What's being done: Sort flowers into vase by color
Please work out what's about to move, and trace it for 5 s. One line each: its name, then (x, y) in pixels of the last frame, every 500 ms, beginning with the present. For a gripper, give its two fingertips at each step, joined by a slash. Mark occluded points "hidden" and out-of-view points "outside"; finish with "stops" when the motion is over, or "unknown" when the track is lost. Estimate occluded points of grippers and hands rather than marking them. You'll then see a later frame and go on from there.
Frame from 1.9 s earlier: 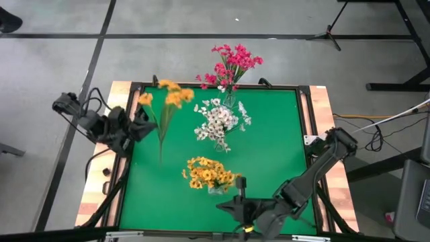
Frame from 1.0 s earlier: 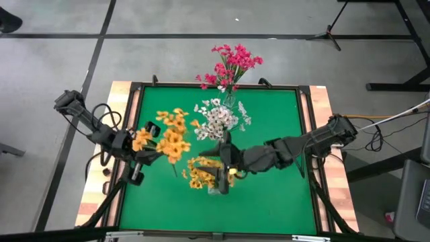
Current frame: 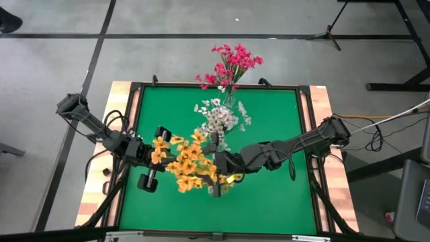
orange-yellow flower bunch with long green stem: (186, 161) (193, 156) (200, 153) (206, 152) (210, 179) (213, 215) (207, 218) (239, 217) (259, 211) (246, 200) (231, 191)
robot's left gripper: (178, 159)/(178, 159) (180, 158)/(180, 158) (184, 155)/(184, 155) (180, 151)/(179, 159) (163, 147)/(163, 155) (162, 151)/(162, 158) (161, 150)/(161, 157) (159, 153)/(159, 160) stops
robot's right gripper: (186, 173)/(187, 155) (183, 169)/(183, 152) (183, 158)/(183, 156) (183, 154)/(183, 153) (227, 171)/(227, 170) (218, 221)/(218, 220) (201, 201)/(201, 200) (211, 221)/(211, 220) (235, 206)/(234, 205) (221, 193)/(221, 192) (219, 191)/(219, 190)

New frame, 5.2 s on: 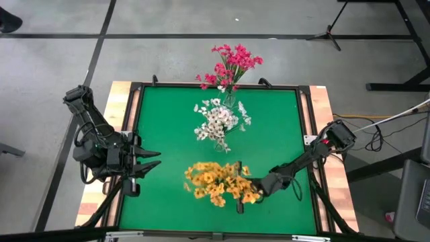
orange-yellow flower bunch with long green stem: (225, 186) (222, 182) (222, 182) (222, 182) (221, 181) (223, 181) (226, 181) (228, 181) (231, 181) (233, 181) (236, 181)
compact yellow flower bunch: (211, 177) (210, 176) (211, 177) (211, 176) (210, 175) (212, 175) (215, 175) (218, 176) stops
robot's left gripper: (160, 154)/(160, 161) (161, 153)/(161, 160) (163, 149)/(164, 156) (164, 149)/(164, 156) (164, 149)/(164, 156) (164, 148)/(164, 155) (164, 147)/(165, 153) (164, 147)/(165, 153) (164, 147)/(165, 153) (163, 149)/(164, 156) (154, 157)/(155, 163)
robot's right gripper: (216, 187)/(216, 186) (214, 188)/(214, 187) (215, 189)/(215, 187) (215, 191)/(215, 187) (214, 195)/(214, 184) (221, 193)/(220, 183) (225, 193)/(224, 182) (228, 192)/(228, 182) (233, 193)/(232, 183) (243, 191)/(241, 181) (262, 179)/(259, 168)

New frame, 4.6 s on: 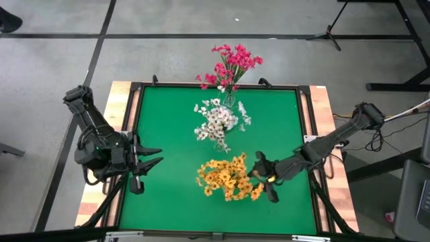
robot's left gripper: (162, 151)/(163, 157) (151, 162)/(151, 169) (133, 176)/(131, 183) (114, 170)/(108, 176) (115, 168)/(109, 172) (121, 165)/(116, 170) (139, 158)/(135, 163) (147, 173)/(142, 177) (153, 170)/(149, 174) (161, 161)/(158, 166) (161, 159)/(158, 164)
robot's right gripper: (245, 190)/(243, 180) (269, 176)/(265, 166) (301, 174)/(293, 162) (319, 172)/(309, 161) (324, 182)/(314, 173) (310, 165)/(302, 155) (283, 151)/(278, 141) (277, 148)/(273, 139) (272, 145)/(270, 136) (271, 145)/(269, 136) (270, 140)/(269, 132)

